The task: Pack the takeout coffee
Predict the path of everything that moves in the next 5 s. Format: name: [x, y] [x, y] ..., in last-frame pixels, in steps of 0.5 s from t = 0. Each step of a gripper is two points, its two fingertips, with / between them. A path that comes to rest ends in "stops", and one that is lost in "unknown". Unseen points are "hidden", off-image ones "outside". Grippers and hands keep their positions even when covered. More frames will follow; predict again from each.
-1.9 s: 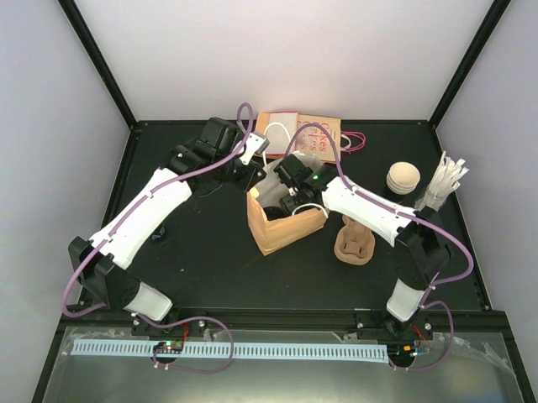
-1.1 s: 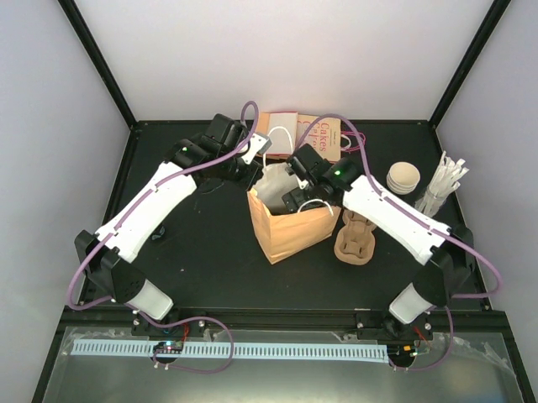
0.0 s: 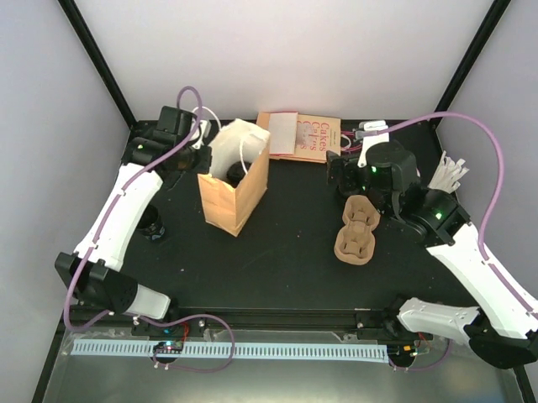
brown paper bag with white handles: [235, 176] [222, 174] [210, 171] stops
coffee cup with black lid: [237, 175] [225, 172] [214, 168] stops
white wrapped straw: [439, 184] [439, 184] [439, 184] hidden hidden [439, 184] [439, 184] [439, 184] [439, 184] [441, 180] [446, 172]
robot's left gripper: [204, 159]/[204, 159] [167, 164]/[192, 162] [145, 172]/[182, 172] [157, 199]/[191, 203] [170, 207]/[200, 213] [174, 208]/[204, 214] stops
robot's right gripper: [328, 153]/[369, 148] [351, 164]/[389, 163] [357, 179]/[397, 180] [380, 186]/[414, 193] [438, 174]/[452, 181] [458, 184]/[470, 194] [445, 187]/[461, 197] [452, 180]/[462, 186] [461, 181]/[461, 181] [478, 171]/[478, 171] [490, 150]/[490, 151]

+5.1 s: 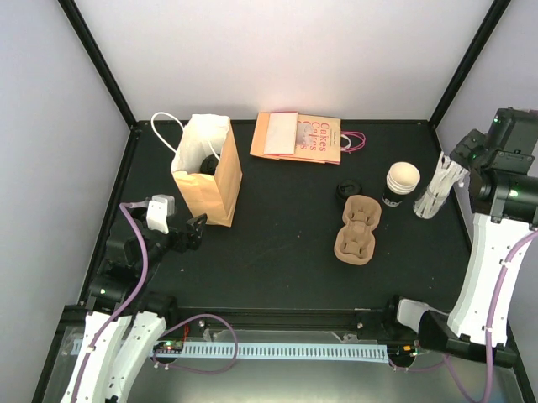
white wrapped straw: [447, 170] [418, 151] [334, 143] [253, 131] [212, 135] [213, 158] hidden hidden hidden hidden hidden
robot's right gripper: [480, 146]/[480, 146] [446, 137]/[446, 137] [357, 124]/[357, 124] [278, 111]/[278, 111] [234, 113]/[234, 113] [213, 125]/[221, 120] [219, 134]/[244, 117] [267, 154]/[301, 136] [337, 148]/[373, 145] [376, 156]/[409, 168] [417, 171]/[434, 181]

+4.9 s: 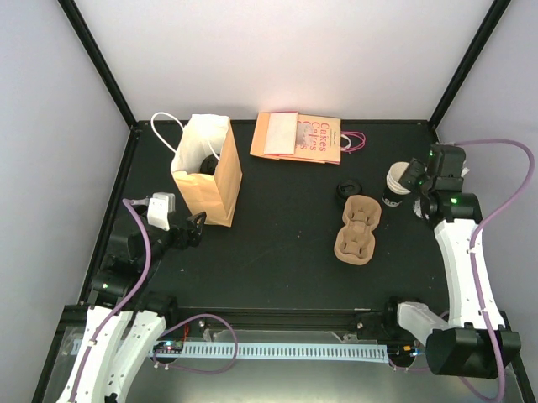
white wrapped straw: hidden [435, 182] [435, 182] [435, 182] [435, 182] [435, 182] [435, 179] [434, 166] [428, 146] [373, 135] [291, 142]
robot's right gripper: [410, 168]/[430, 179] [436, 168]/[446, 175] [441, 165]/[450, 171] [439, 163]/[447, 167] [442, 162]/[443, 162] [445, 161]/[445, 161] [451, 155]/[451, 155] [464, 139]/[464, 139] [474, 116]/[474, 116] [385, 111]/[385, 111] [297, 115]/[297, 115]

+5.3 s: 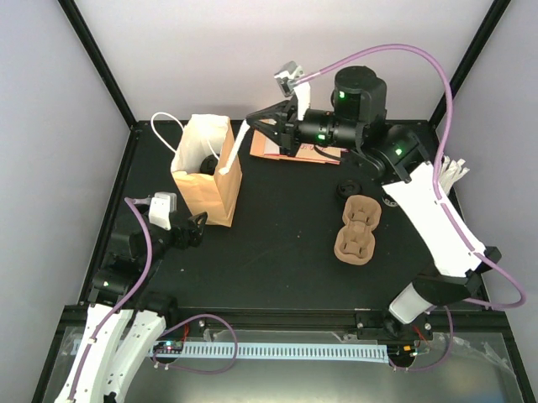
white wrapped straw: [235, 147] [208, 136] hidden hidden hidden hidden hidden hidden hidden hidden hidden
robot's left gripper: [176, 209]/[206, 214] [176, 209]/[206, 214] [176, 209]/[206, 214] [175, 209]/[206, 214] [176, 209]/[206, 213] [179, 211]/[204, 212] [186, 216]/[186, 216] [170, 206]/[170, 206] [162, 201]/[162, 201] [181, 194]/[181, 194] [197, 195]/[197, 195]
robot's right gripper: [250, 119]/[250, 119] [211, 109]/[211, 109] [193, 126]/[209, 109] [220, 136]/[246, 109] [278, 177]/[308, 157] [298, 193]/[328, 177] [301, 198]/[330, 182] [298, 198]/[325, 182] [298, 200]/[325, 183] stops

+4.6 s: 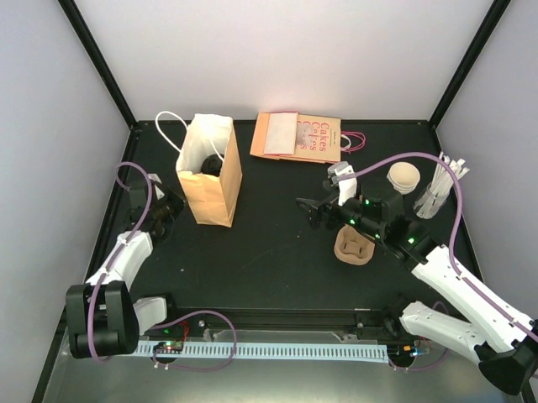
brown paper bag with white handles: [210, 170] [218, 171] [226, 171] [229, 171] [222, 172] [220, 173] [221, 173] [222, 172] [224, 172] [221, 172] [235, 172]
coffee cup with black lid: [213, 167] [216, 168] [220, 168] [221, 170] [216, 172] [214, 172] [214, 172] [215, 172] [217, 171] [221, 170] [237, 170]
robot's left gripper: [185, 193]/[185, 193] [198, 196]/[198, 196] [203, 202]/[203, 202] [214, 204]/[214, 204] [178, 196]/[193, 186] [156, 199]/[184, 184] [181, 203]/[181, 203] [191, 198]/[191, 198] [197, 193]/[197, 193] [211, 191]/[211, 191] [225, 189]/[225, 189]
robot's right gripper: [297, 201]/[324, 184] [296, 203]/[323, 187] [296, 204]/[323, 188] [309, 193]/[340, 182] [336, 182]/[370, 178] [340, 181]/[376, 173] [338, 180]/[373, 176] [336, 182]/[370, 178] [334, 184]/[367, 179] [335, 187]/[368, 183] [335, 187]/[368, 183]

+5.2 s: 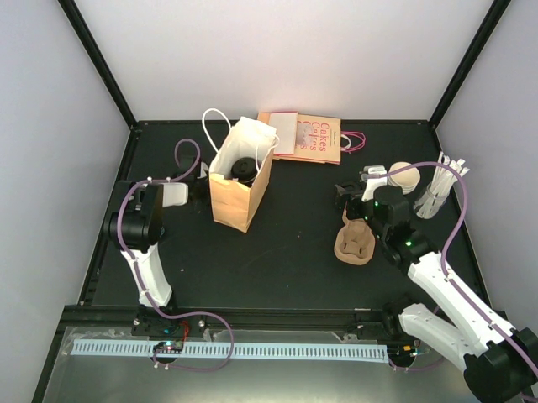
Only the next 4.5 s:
robot's left gripper: [227, 188]/[227, 188] [219, 200]/[219, 200] [226, 214]/[226, 214] [216, 205]/[218, 203] [180, 189]/[203, 178] [153, 184]/[183, 176] [153, 182]/[183, 176] [158, 189]/[189, 185] [163, 188]/[193, 188] [165, 183]/[196, 184]
robot's right gripper: [335, 187]/[368, 184] [336, 188]/[369, 184] [334, 189]/[366, 185] [337, 192]/[370, 187] [338, 188]/[372, 179] [359, 174]/[393, 170] [357, 175]/[390, 171] [360, 182]/[392, 178] [367, 179]/[398, 177] [368, 178]/[400, 177]

